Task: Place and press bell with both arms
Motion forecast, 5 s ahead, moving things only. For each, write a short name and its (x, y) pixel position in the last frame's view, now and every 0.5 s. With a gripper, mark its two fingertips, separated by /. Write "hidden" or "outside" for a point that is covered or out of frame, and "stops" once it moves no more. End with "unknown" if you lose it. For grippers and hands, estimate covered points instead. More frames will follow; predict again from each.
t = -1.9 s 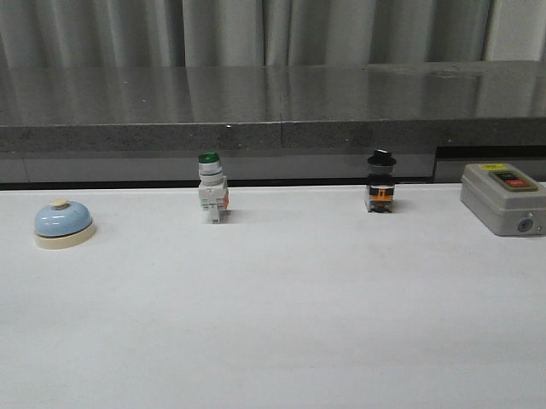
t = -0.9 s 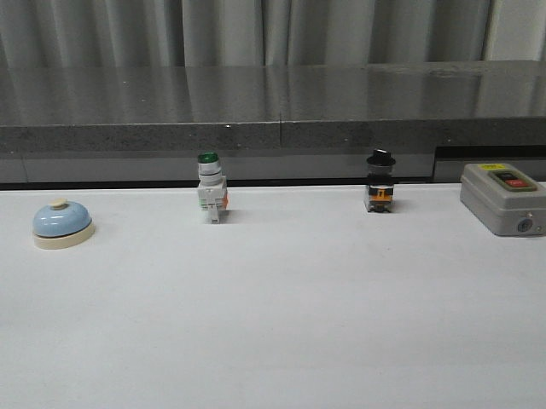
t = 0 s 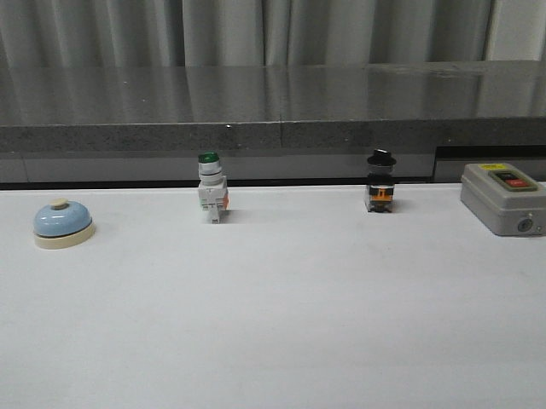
blue bell with cream base: (64, 224) (64, 224) (64, 224) (64, 224) (64, 224) (69, 199) (132, 141) (239, 173) (288, 239) (293, 258) (295, 262)
robot's left gripper: outside outside outside/(61, 160) (42, 220)/(97, 218) (45, 230)/(96, 228) (51, 226)/(89, 225) (106, 117)/(143, 116) (238, 162)/(276, 167) (275, 254)/(314, 265) (284, 227)/(336, 239) (271, 151)/(273, 151)

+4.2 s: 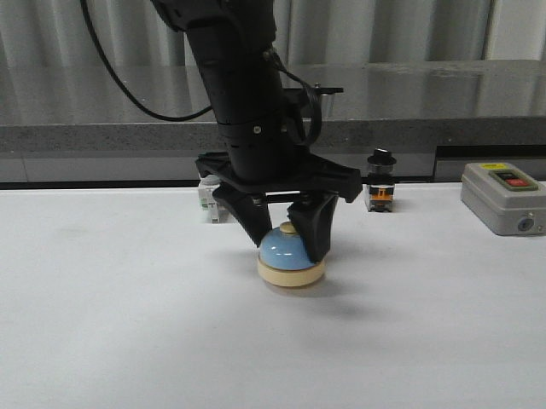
blue bell with cream base: (291, 256) (294, 260) (297, 264) stops
robot's left gripper: (275, 251)/(320, 264) (298, 207)/(332, 214) (215, 112)/(215, 112) (44, 67)/(44, 67) outside outside outside stops

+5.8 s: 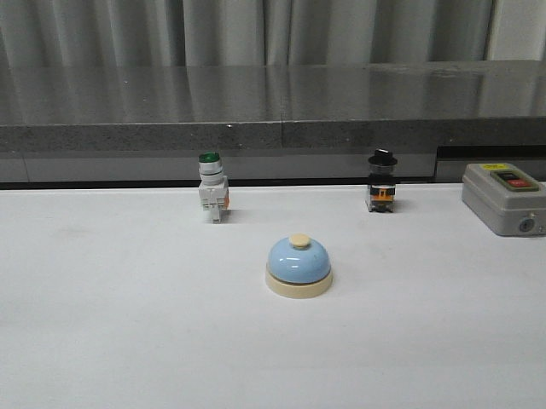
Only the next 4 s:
robot's right gripper: outside (418, 109)/(418, 109) (295, 199)/(295, 199) (290, 249)/(290, 249) (347, 159)/(347, 159) outside outside stops

